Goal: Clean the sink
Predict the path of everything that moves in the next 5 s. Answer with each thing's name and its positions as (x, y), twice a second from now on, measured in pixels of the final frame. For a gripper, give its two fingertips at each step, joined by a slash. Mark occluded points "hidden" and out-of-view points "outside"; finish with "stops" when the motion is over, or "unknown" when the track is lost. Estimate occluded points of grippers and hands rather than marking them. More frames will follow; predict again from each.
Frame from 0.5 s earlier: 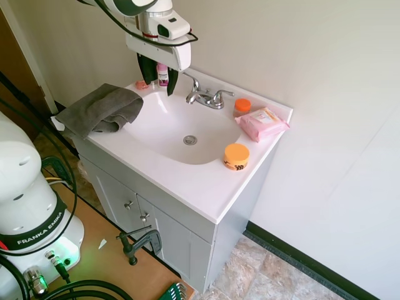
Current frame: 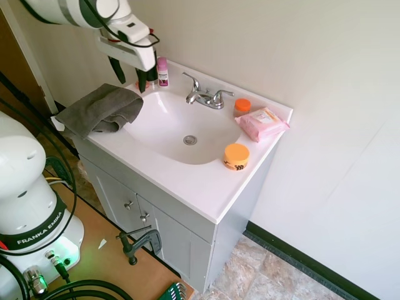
dark gray towel: (102, 109) (102, 110) (102, 111) (104, 111) (119, 112) (134, 119) (146, 131) (168, 144) (191, 151) (197, 150) (195, 148)
gripper: (144, 90)/(126, 81) (117, 94)/(101, 85) (119, 110)/(105, 101) (118, 108)/(106, 100) (133, 106)/(128, 101) (146, 119)/(144, 116) (157, 141)/(155, 138) (184, 154)/(180, 151) (205, 155)/(201, 153) (209, 150)/(205, 148) (204, 147)/(201, 145)

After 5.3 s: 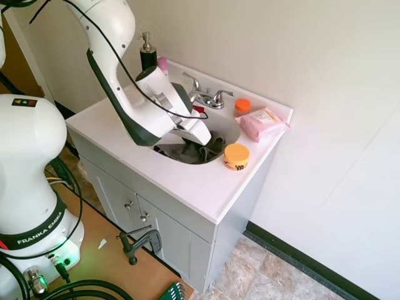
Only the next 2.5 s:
dark gray towel: (192, 149) (186, 146) (171, 138) (157, 129) (142, 121) (122, 114)
gripper: (200, 151)/(196, 149) (194, 148)/(191, 146) (181, 139)/(178, 137) (164, 133)/(161, 130) (151, 123)/(149, 120) (137, 108)/(134, 105)

